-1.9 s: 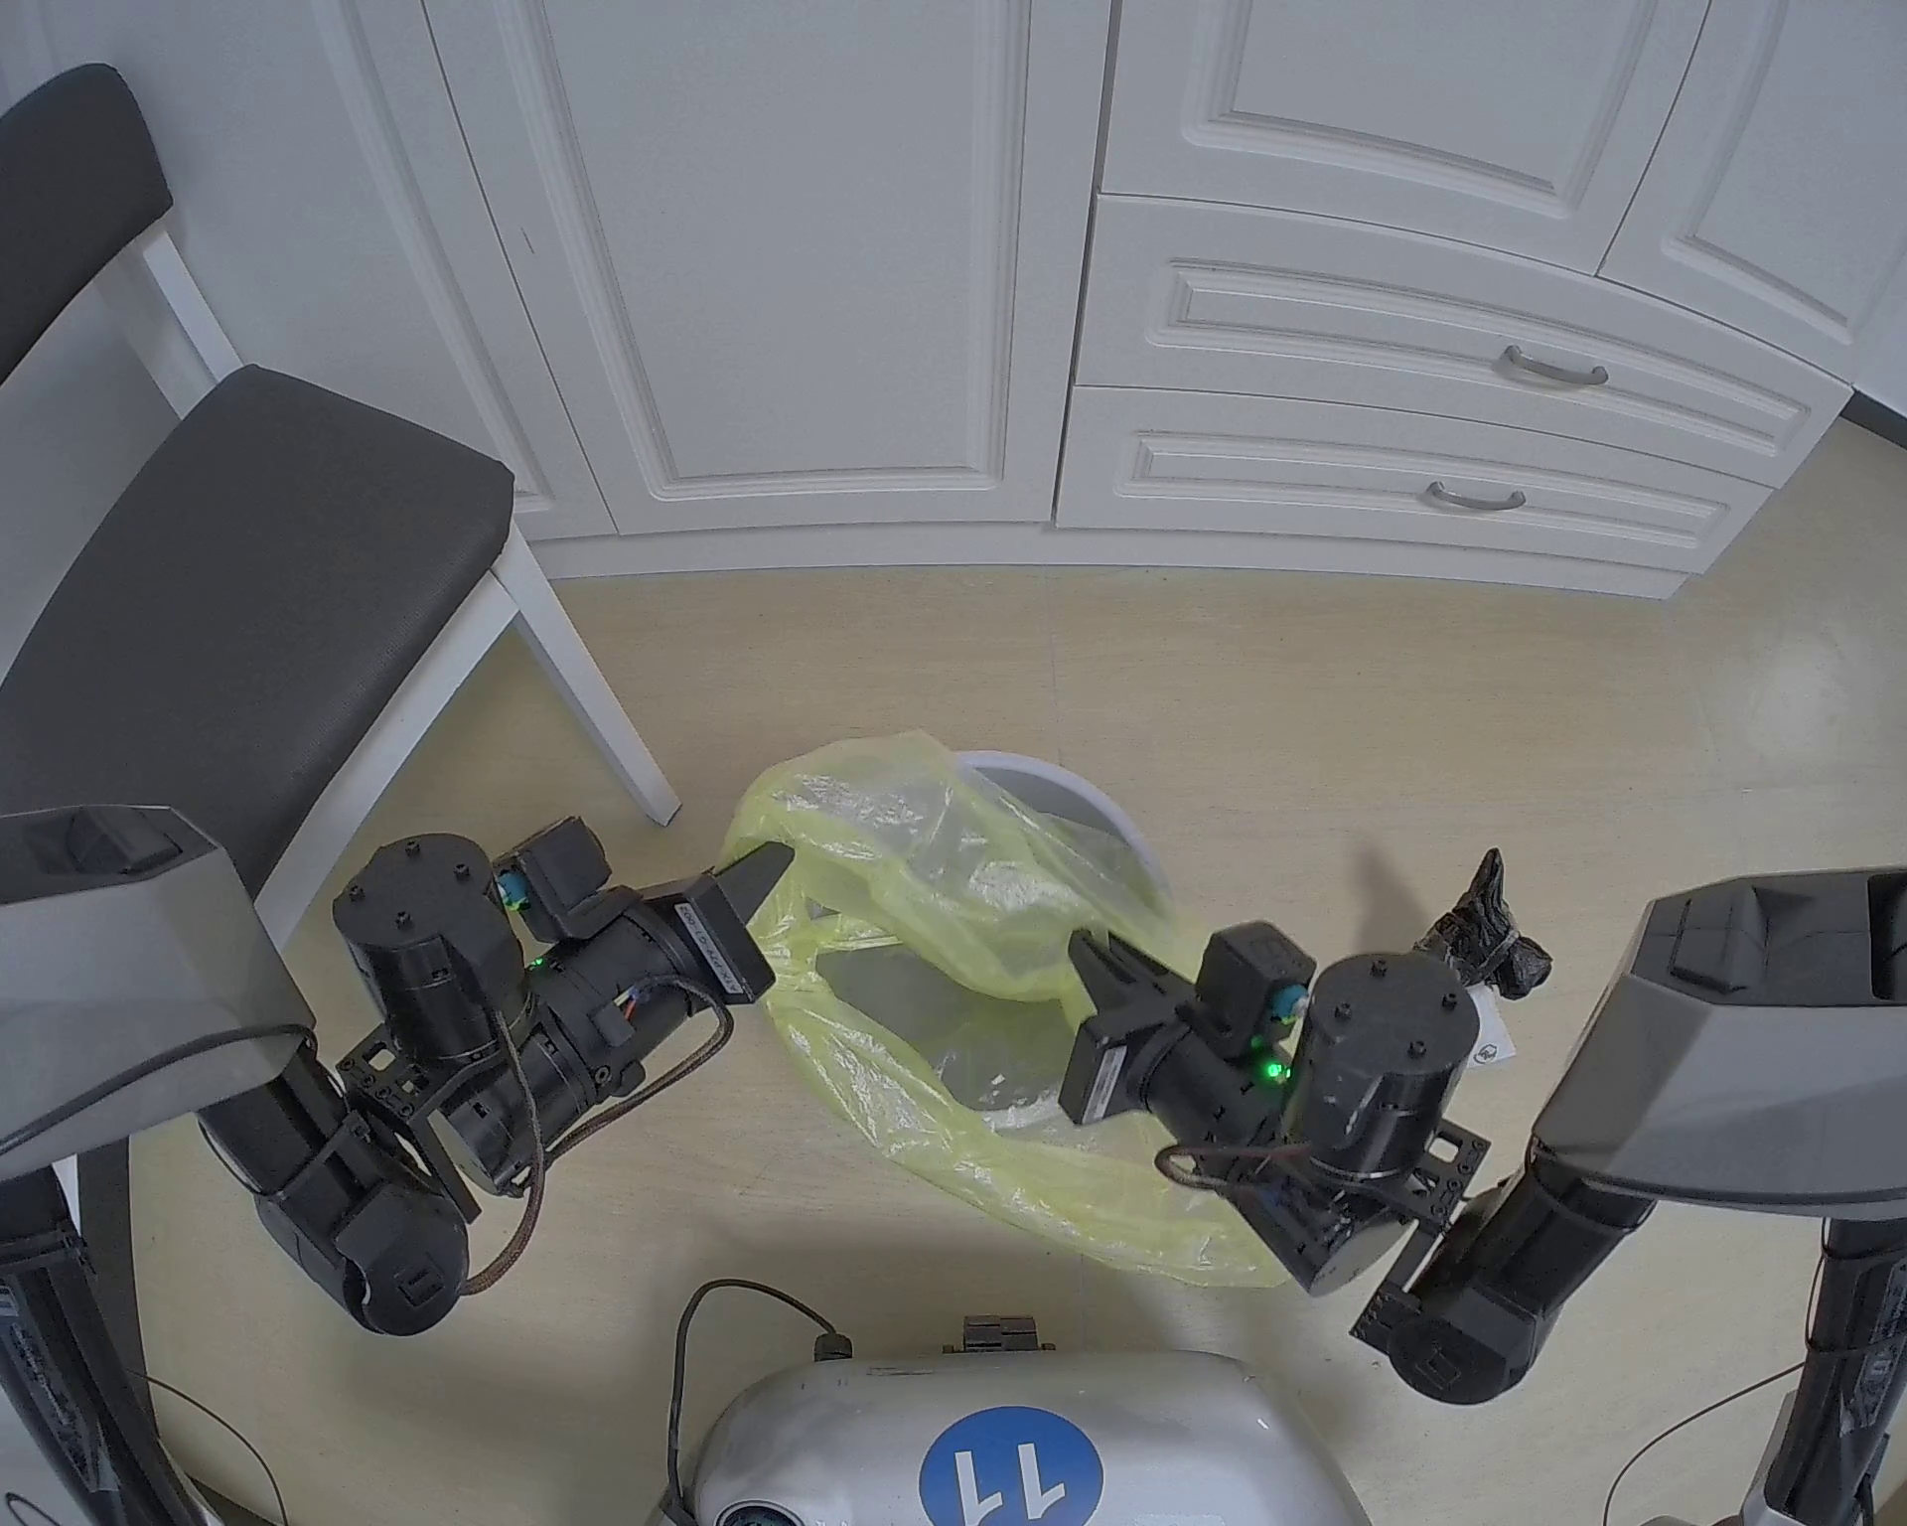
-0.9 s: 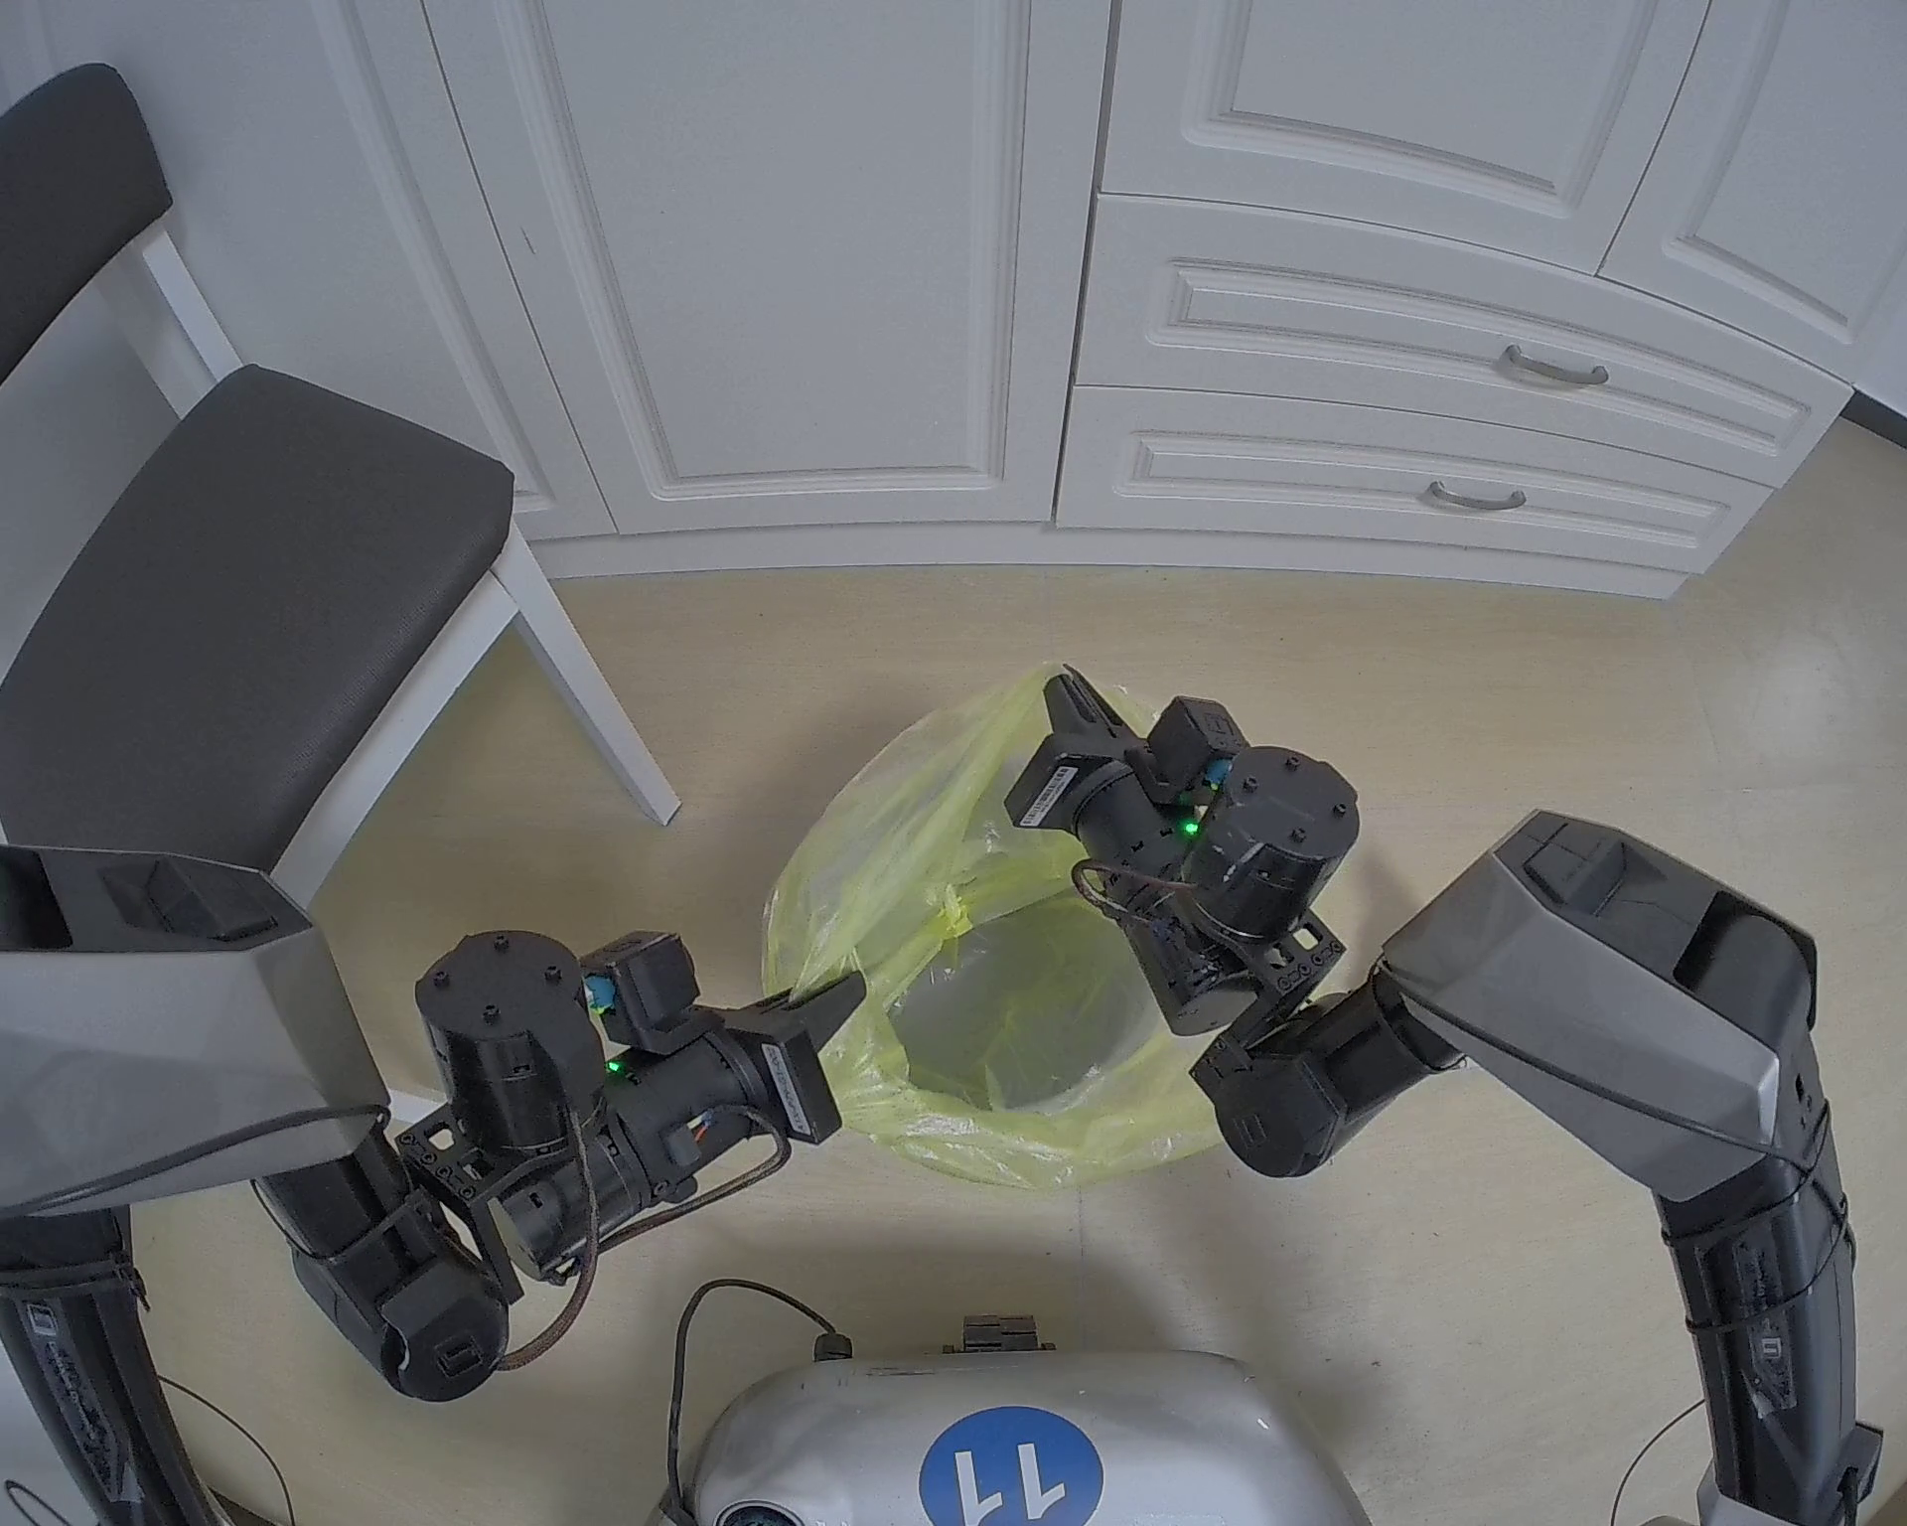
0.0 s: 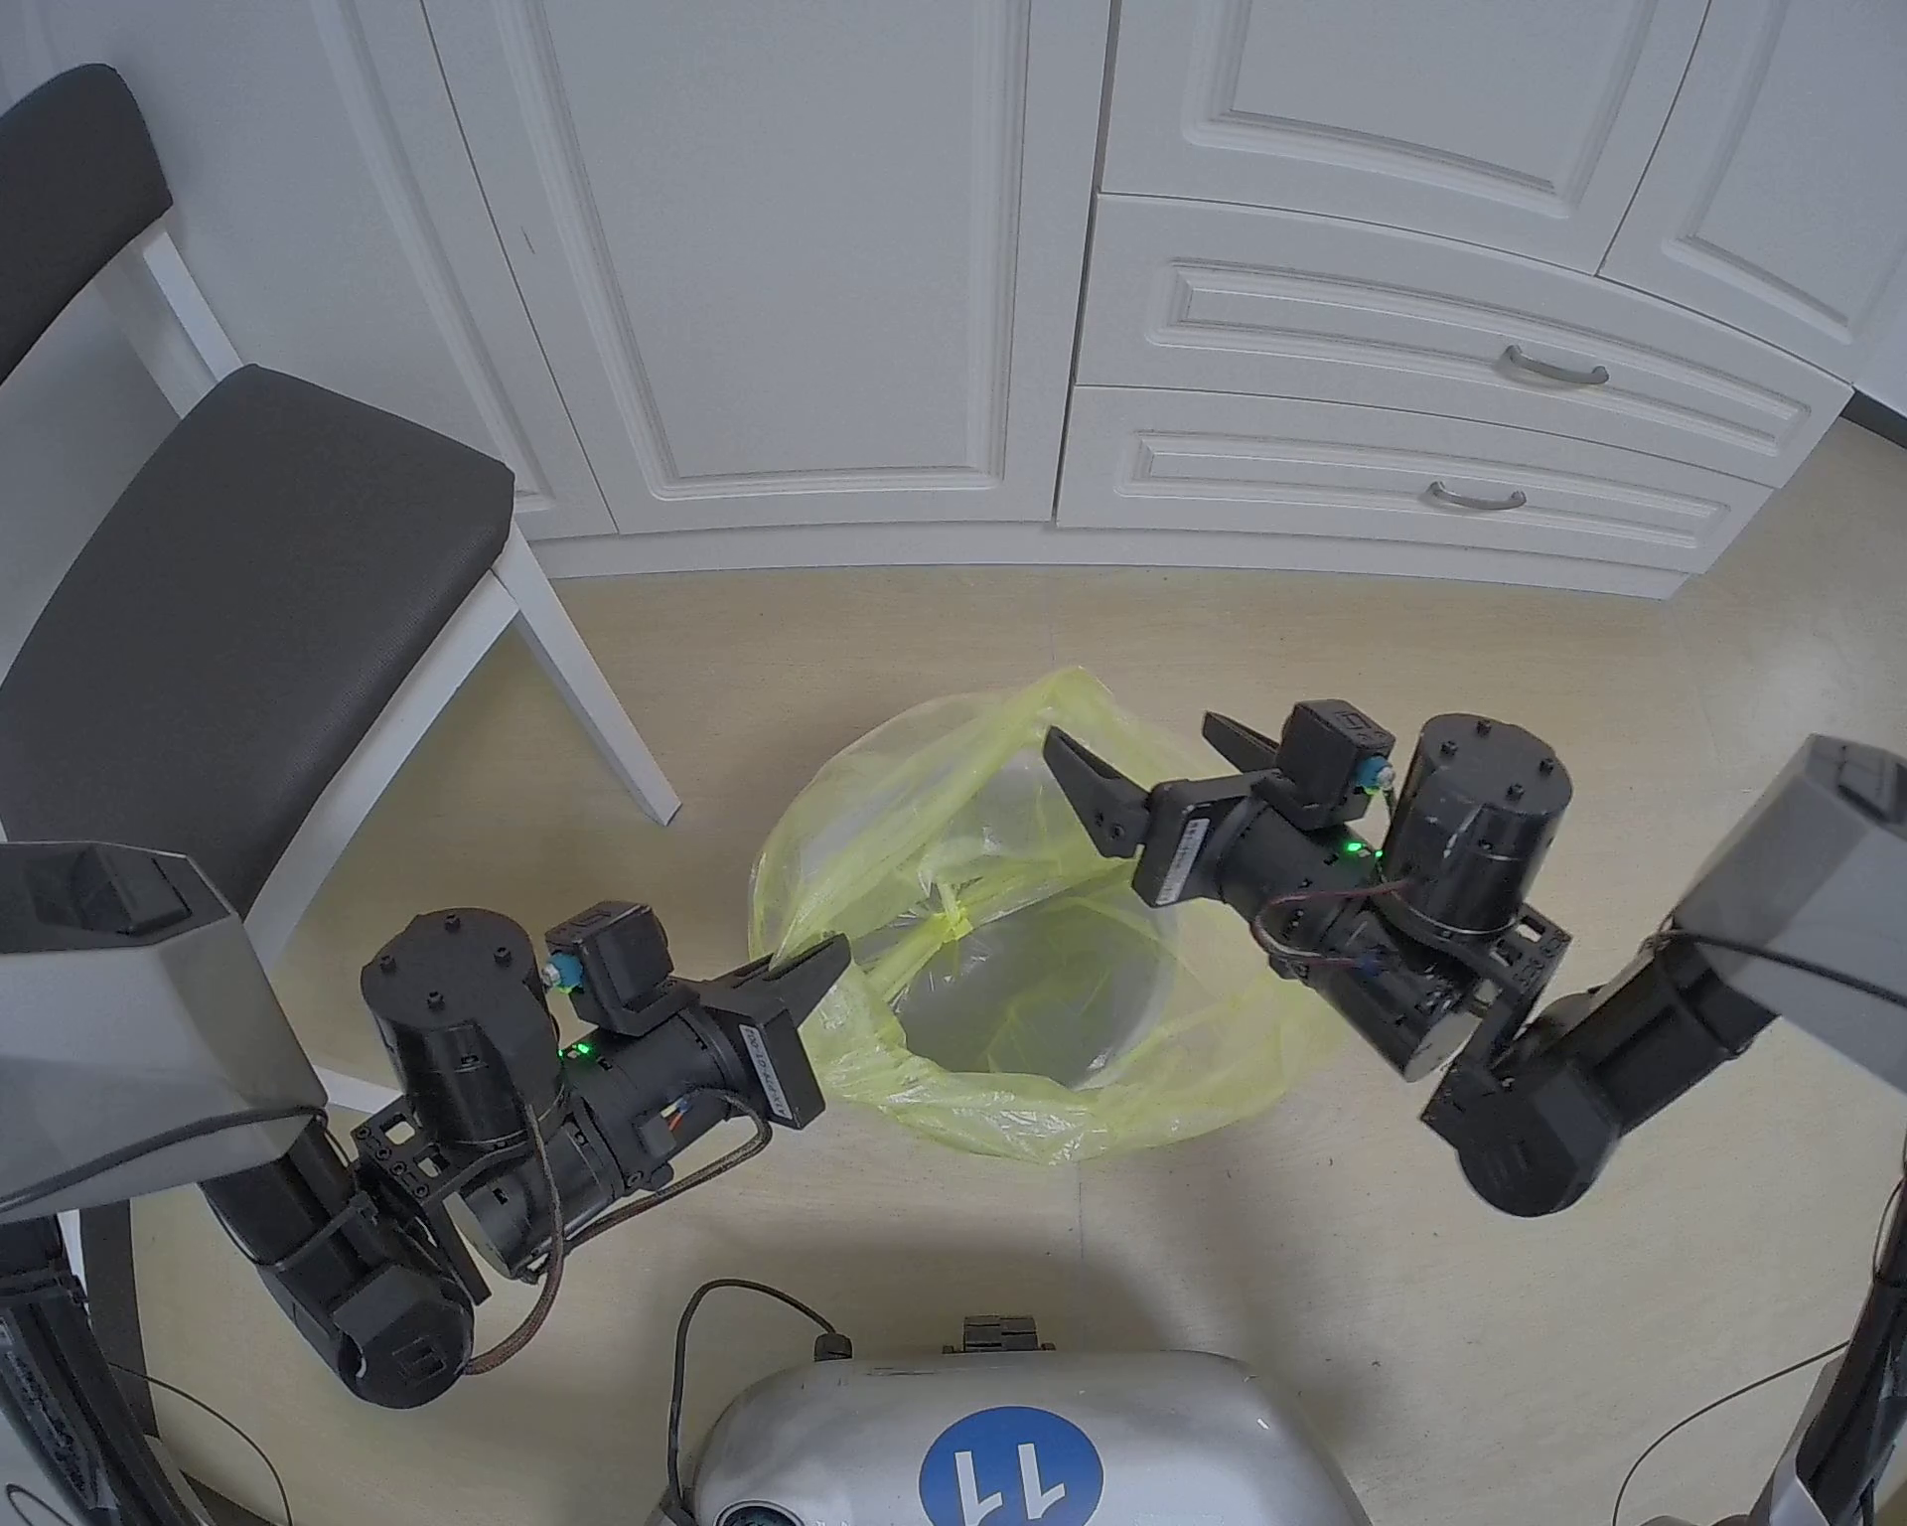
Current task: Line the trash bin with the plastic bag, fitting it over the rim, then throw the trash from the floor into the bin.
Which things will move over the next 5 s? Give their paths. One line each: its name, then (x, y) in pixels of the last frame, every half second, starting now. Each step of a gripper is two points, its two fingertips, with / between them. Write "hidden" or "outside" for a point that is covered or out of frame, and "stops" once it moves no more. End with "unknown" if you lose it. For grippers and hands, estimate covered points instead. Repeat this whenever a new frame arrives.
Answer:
yellow plastic bag: (1025, 924) (1043, 948) (1043, 948) (1057, 949) (1063, 951) (1057, 937) (1040, 911) (1023, 885) (1016, 893) (1013, 910) (1010, 927)
robot's left gripper: (835, 949)/(843, 950) (690, 936)/(842, 976) (753, 861)/(915, 919) (791, 891)/(951, 947) (797, 911)/(957, 951) (735, 859)/(888, 869) (724, 802)/(866, 774) (704, 801)/(832, 758) (674, 860)/(797, 822) (656, 834)/(790, 804) (672, 821)/(821, 812)
robot's right gripper: (1051, 749)/(1202, 733) (1205, 826)/(1348, 780) (1199, 893)/(1339, 833) (1232, 928)/(1361, 863) (1242, 911)/(1370, 851) (1217, 873)/(1349, 819) (1198, 764)/(1330, 748) (1172, 748)/(1296, 748) (1174, 804)/(1297, 799) (1183, 817)/(1313, 802) (1084, 1063)/(1214, 987)

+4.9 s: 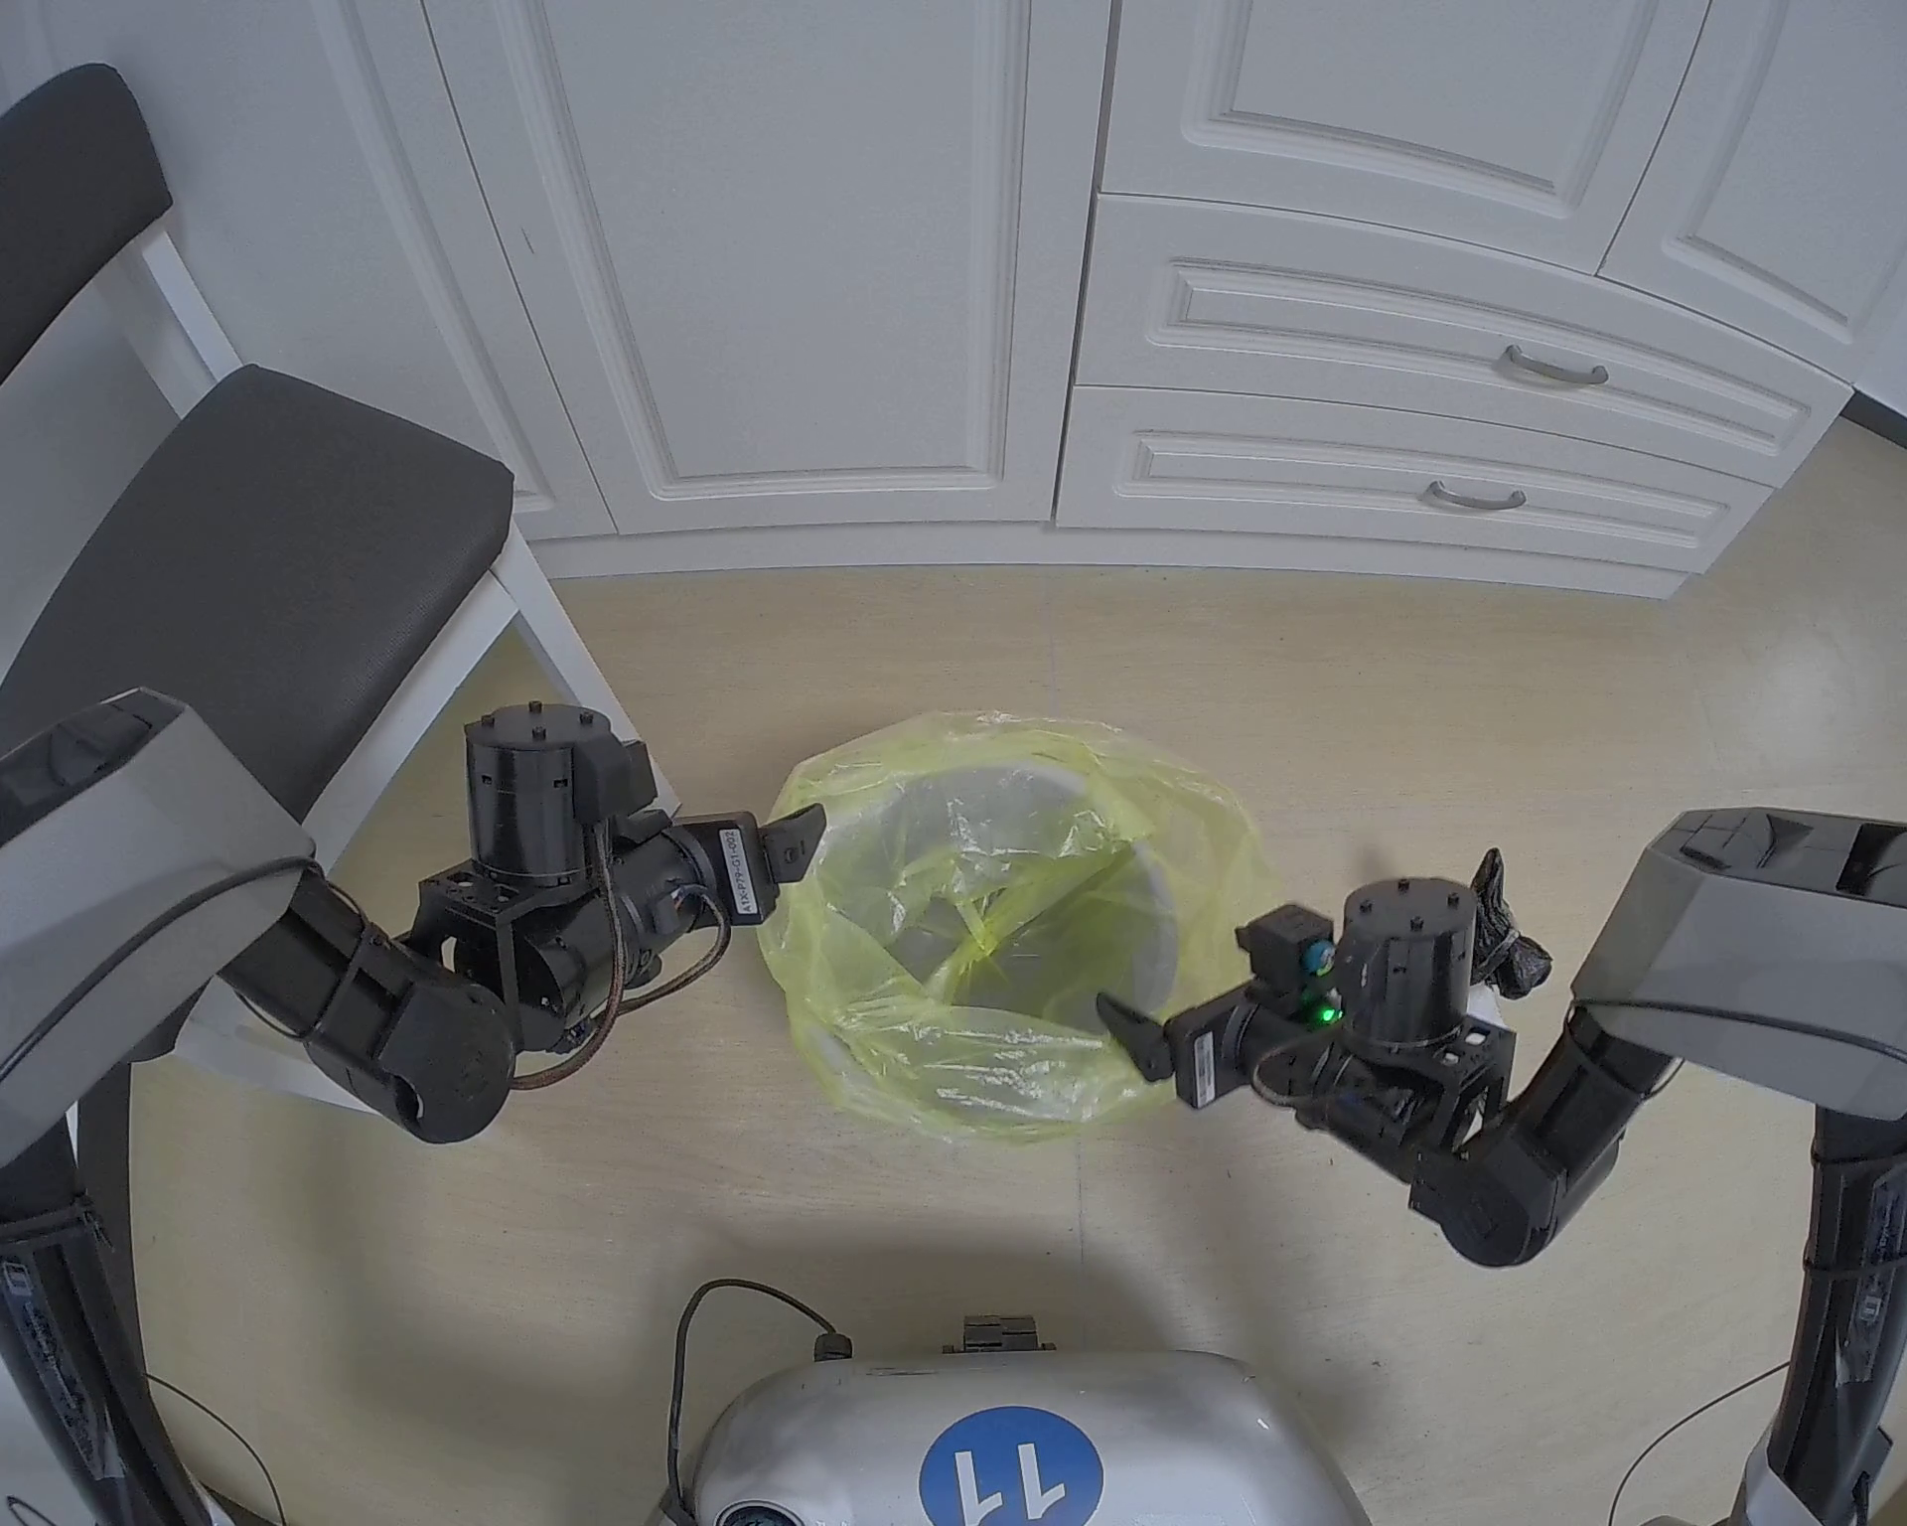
robot's left gripper: (669, 829)/(815, 816) (694, 818)/(851, 825) (695, 819)/(838, 839) (672, 748)/(802, 739) (674, 808)/(797, 800) (657, 811)/(785, 803) (648, 808)/(779, 801) (654, 869)/(781, 867) (637, 840)/(766, 837) (564, 769)/(705, 758) (385, 762)/(533, 735)
robot's right gripper: (1107, 1007)/(1238, 944) (1001, 1221)/(1126, 1112) (1000, 1259)/(1121, 1147) (990, 1275)/(1113, 1157) (978, 1253)/(1106, 1132) (1056, 1104)/(1205, 988) (1200, 921)/(1327, 870) (1210, 983)/(1321, 947) (1228, 945)/(1345, 907) (1049, 951)/(1193, 873) (915, 965)/(1041, 883)

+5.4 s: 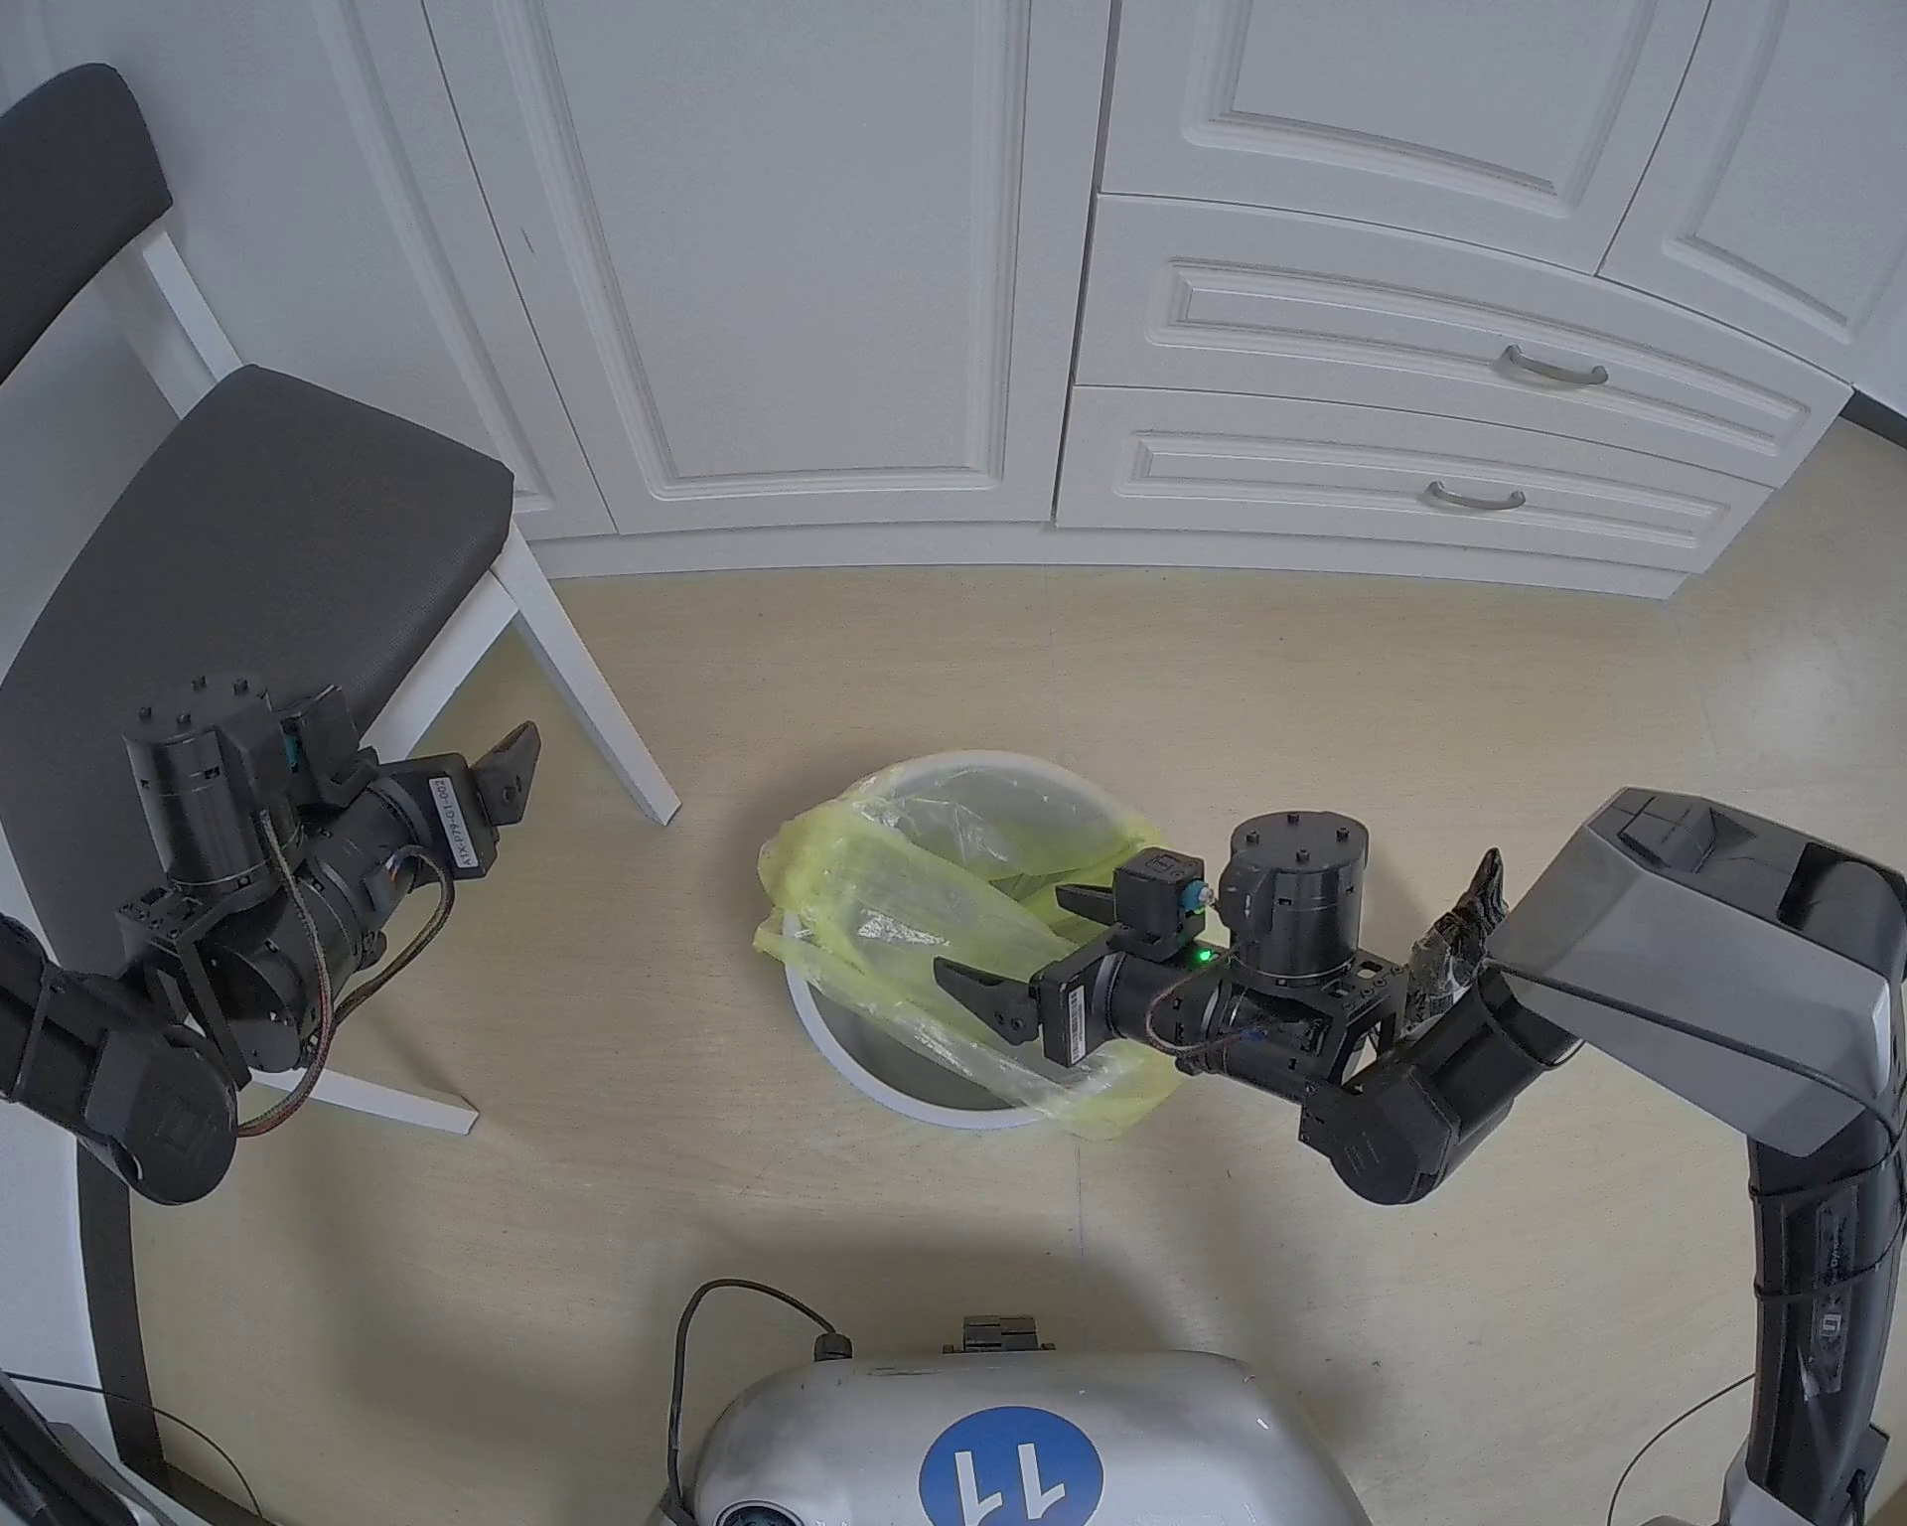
robot's left gripper: (370, 758)/(521, 733) (373, 756)/(526, 738) (383, 774)/(537, 761) (411, 747)/(566, 731) (420, 771)/(574, 759) (460, 804)/(619, 805) (561, 907)/(721, 925) (586, 924)/(705, 900) (664, 970)/(766, 934) (698, 967)/(795, 934) (684, 1033)/(793, 1012)
robot's right gripper: (941, 975)/(1057, 904) (976, 993)/(982, 988) (918, 1188)/(922, 1181) (894, 1214)/(898, 1207) (881, 1274)/(916, 1213) (915, 1306)/(998, 1145) (1229, 1120)/(1362, 998) (1351, 1052)/(1475, 1057) (1331, 1086)/(1453, 1100) (1318, 1115)/(1440, 1128) (1312, 1134)/(1435, 1144)

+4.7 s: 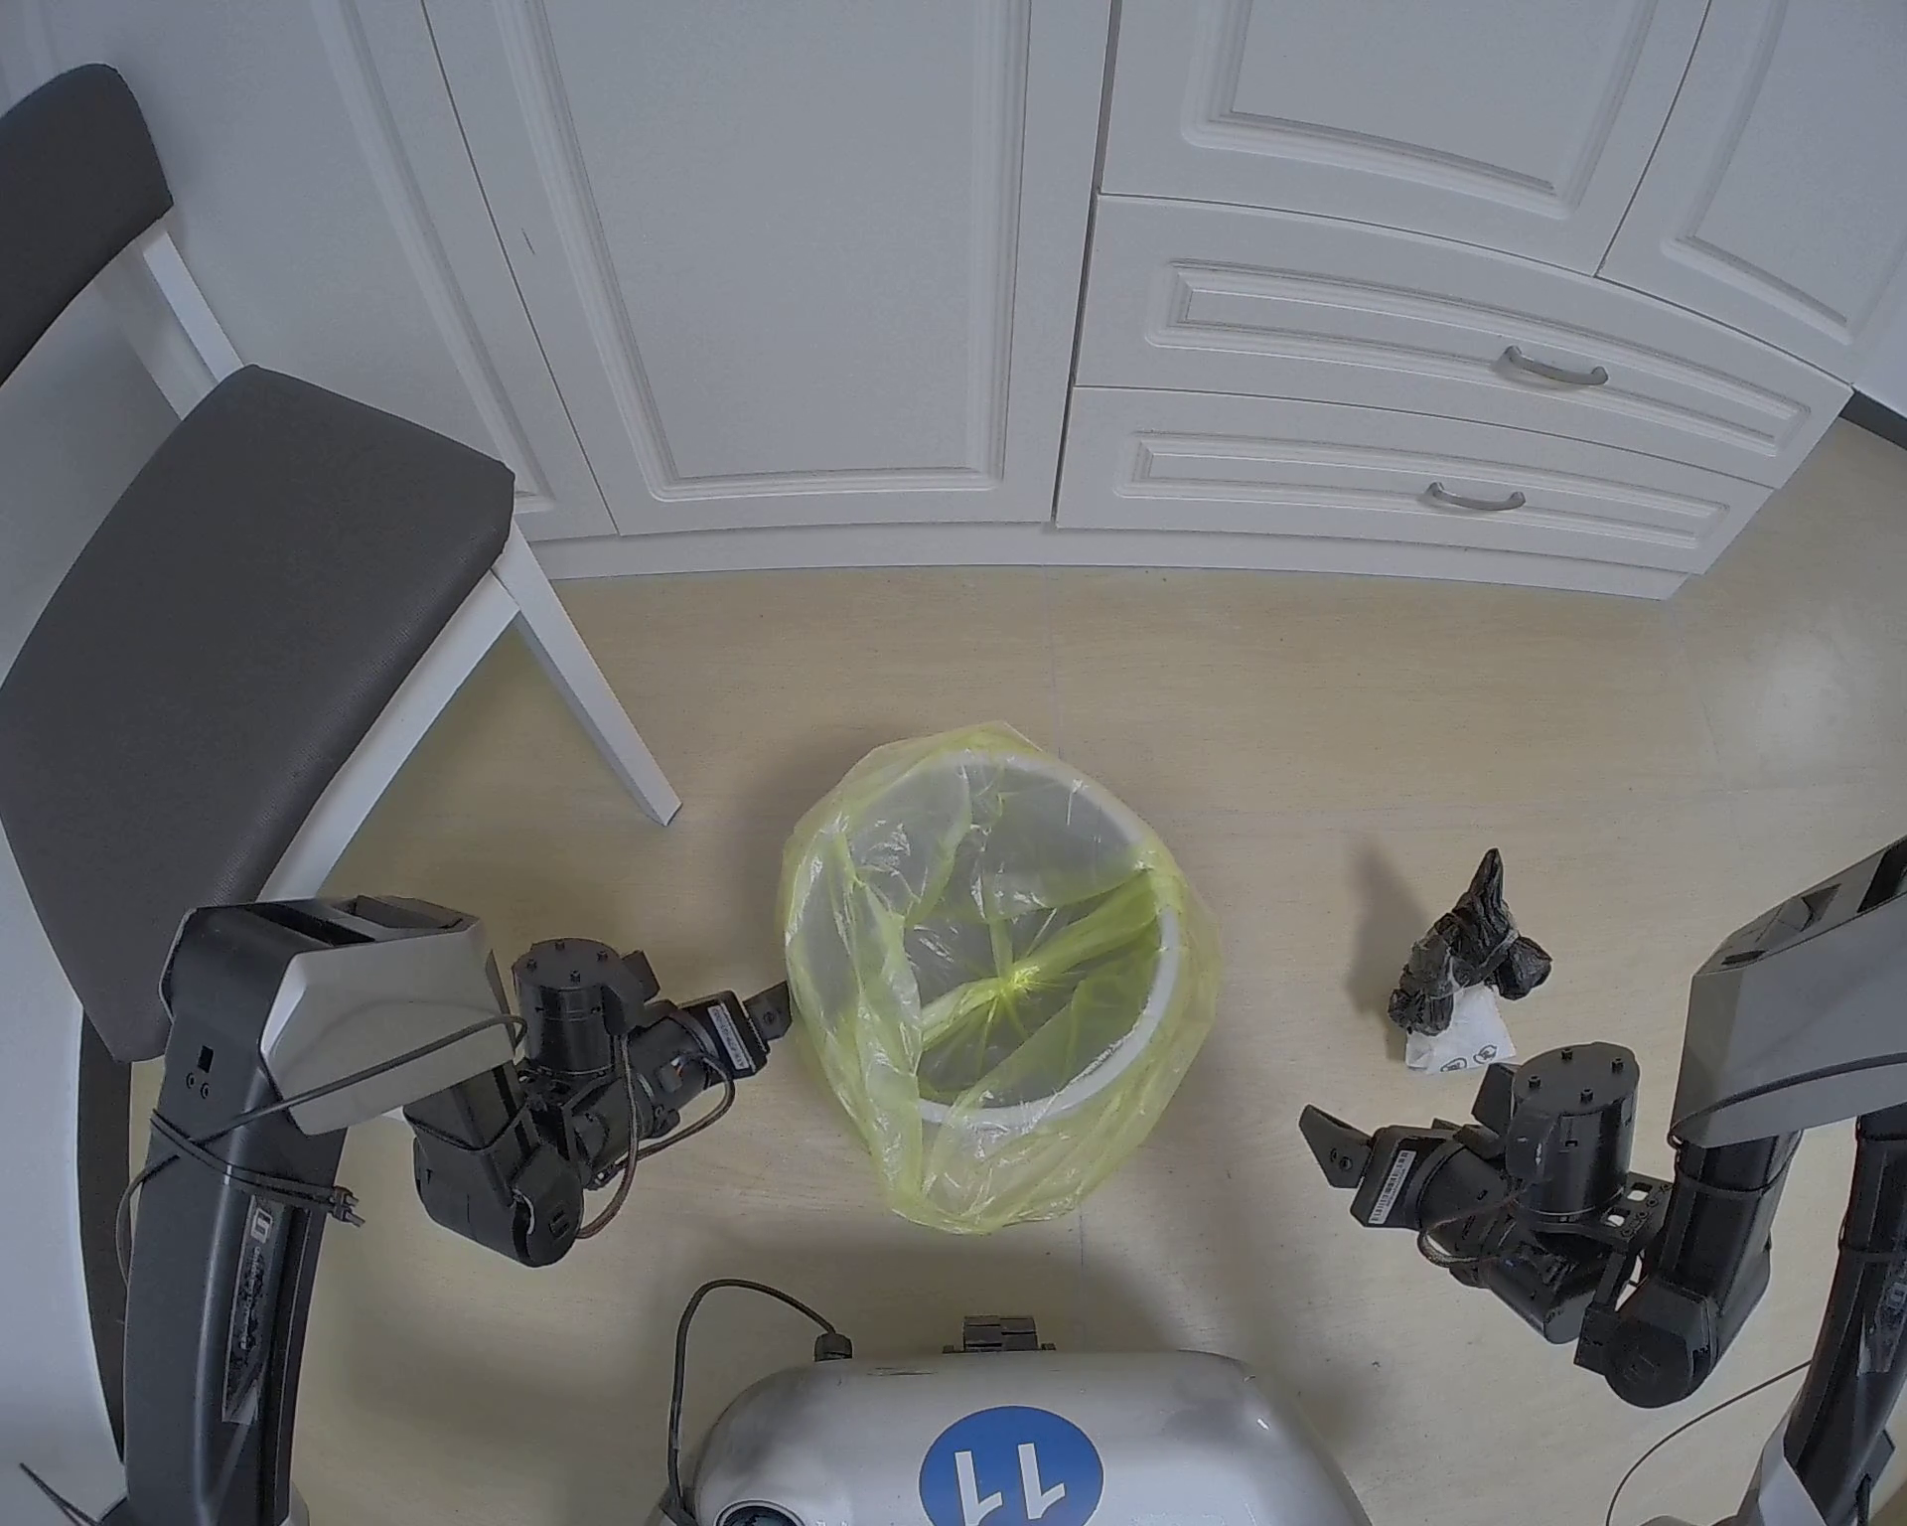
robot's left gripper: (706, 1011)/(806, 983) (646, 996)/(766, 986) (586, 800)/(737, 794) (628, 723)/(798, 702) (742, 820)/(910, 787) (751, 892)/(911, 867) (733, 975)/(893, 972) (649, 1014)/(803, 1032) (598, 1023)/(741, 1037) (635, 1033)/(771, 1041) (646, 1020)/(779, 1012)
robot's right gripper: (1314, 1125)/(1437, 1136) (1313, 1136)/(1435, 1146) (1307, 1156)/(1429, 1165) (1296, 1181)/(1417, 1190) (1292, 1195)/(1413, 1202) (1291, 1202)/(1412, 1208) (1291, 1203)/(1412, 1209) (1292, 1207)/(1414, 1212) (1292, 1210)/(1413, 1215) (1293, 1207)/(1415, 1211) (1306, 1117)/(1436, 1102)

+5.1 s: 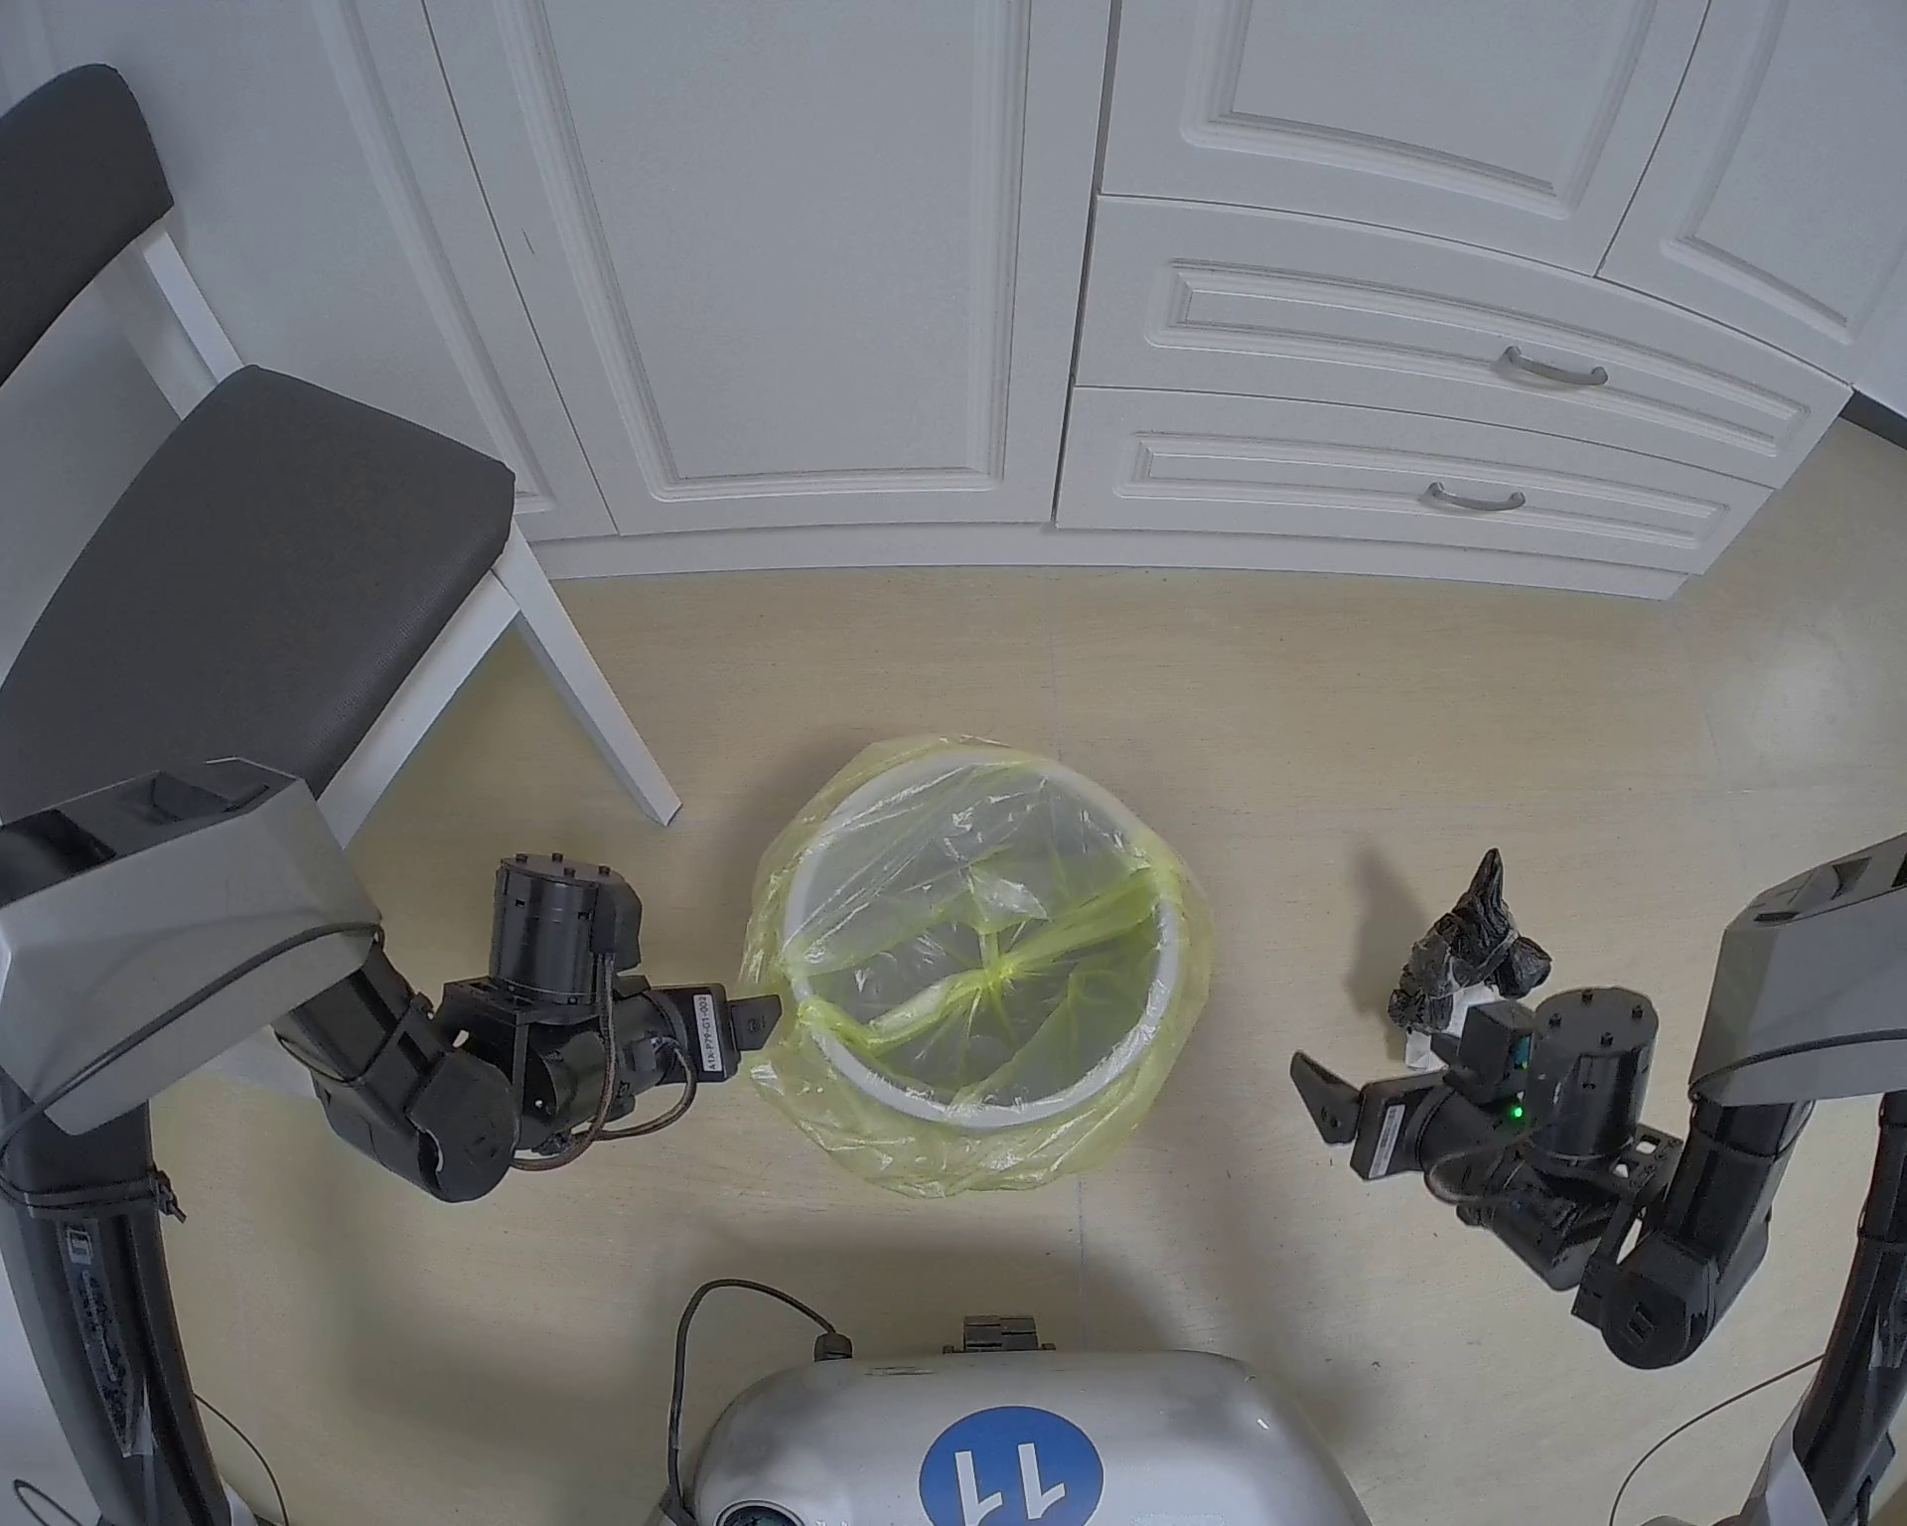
white round trash bin: (986, 939) (986, 939) (986, 939) (971, 936) (930, 951) (959, 969) stops
robot's left gripper: (639, 1014)/(772, 1007) (599, 970)/(738, 965) (780, 888)/(929, 926) (813, 899)/(951, 961) (810, 841)/(949, 897) (809, 850)/(945, 935) (802, 813)/(928, 901) (766, 793)/(896, 861) (780, 802)/(915, 870) (790, 823)/(925, 896) (794, 800)/(925, 868)
robot's right gripper: (1306, 1075)/(1437, 1052) (1259, 922)/(1383, 904) (1278, 933)/(1394, 917) (1344, 906)/(1451, 896) (1365, 894)/(1470, 886) (1366, 895)/(1471, 887) (1364, 896)/(1469, 887) (1253, 982)/(1362, 958) (1169, 994)/(1270, 986) (1122, 1005)/(1220, 1005) (1124, 995)/(1222, 997)

